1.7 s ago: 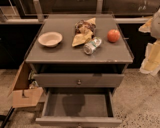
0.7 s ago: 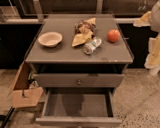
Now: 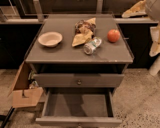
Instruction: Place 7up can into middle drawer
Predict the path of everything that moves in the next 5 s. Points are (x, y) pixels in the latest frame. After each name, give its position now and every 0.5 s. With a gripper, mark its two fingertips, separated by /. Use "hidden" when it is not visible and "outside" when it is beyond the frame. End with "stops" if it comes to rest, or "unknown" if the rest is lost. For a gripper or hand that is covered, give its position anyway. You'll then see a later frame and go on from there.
robot gripper: (122, 16)/(151, 55) (111, 5)/(139, 42) (107, 1)/(133, 35) (106, 0)/(129, 31) (106, 0)/(128, 31) (105, 0)/(125, 32) (100, 0)/(120, 32) (96, 2)/(114, 33) (92, 6)/(110, 36) (89, 11)/(107, 39) (86, 13)/(104, 40)

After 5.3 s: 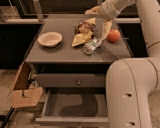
silver and green 7up can: (92, 46) (92, 46) (92, 46) (92, 46) (92, 46) (91, 44) (90, 43) (89, 40) (88, 40) (88, 38) (88, 36)
robot gripper: (85, 13)/(102, 40) (83, 19)/(100, 44) (83, 24)/(99, 47) (85, 27)/(100, 50) (82, 27)/(99, 51) (85, 31)/(94, 48) (85, 33)/(92, 46) (85, 33)/(91, 44) (85, 32)/(90, 43) (85, 31)/(90, 42) (86, 29)/(90, 39)

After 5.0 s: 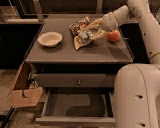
silver and green 7up can: (88, 36) (89, 33) (89, 32) (91, 32) (90, 35) (89, 36) (88, 35) (91, 43) (92, 52) (92, 61) (93, 70)
robot gripper: (86, 29)/(90, 39) (87, 26)/(91, 37) (87, 25)/(92, 36) (90, 24)/(94, 35) (89, 28)/(93, 39) (87, 29)/(92, 40) (87, 27)/(91, 40) (89, 35)/(93, 48) (91, 44)/(94, 57) (93, 53)/(93, 67) (94, 63)/(93, 77)

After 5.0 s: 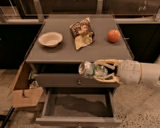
silver and green 7up can: (93, 70) (95, 73) (96, 73) (96, 78) (97, 82) (96, 86) (94, 90) (94, 92) (94, 92) (96, 94) (95, 96)
robot gripper: (94, 63)/(93, 77) (97, 66)/(94, 79) (98, 66)/(94, 80) (98, 72)/(94, 83) (98, 75)/(94, 86) (96, 79)/(94, 90) (92, 83)/(93, 95) (92, 84)/(94, 96) (92, 84)/(94, 96) (95, 87)/(94, 97) (95, 90)/(94, 100)

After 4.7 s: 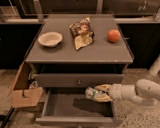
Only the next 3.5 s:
silver and green 7up can: (96, 95) (95, 97) (95, 100) (95, 102) (95, 103) (95, 104) (96, 104) (97, 103)
robot gripper: (95, 88)/(94, 98) (95, 91)/(94, 100) (95, 93)/(94, 102) (95, 96)/(94, 104) (95, 97)/(94, 105) (95, 98)/(94, 106) (96, 98)/(94, 105) (99, 94)/(94, 110)

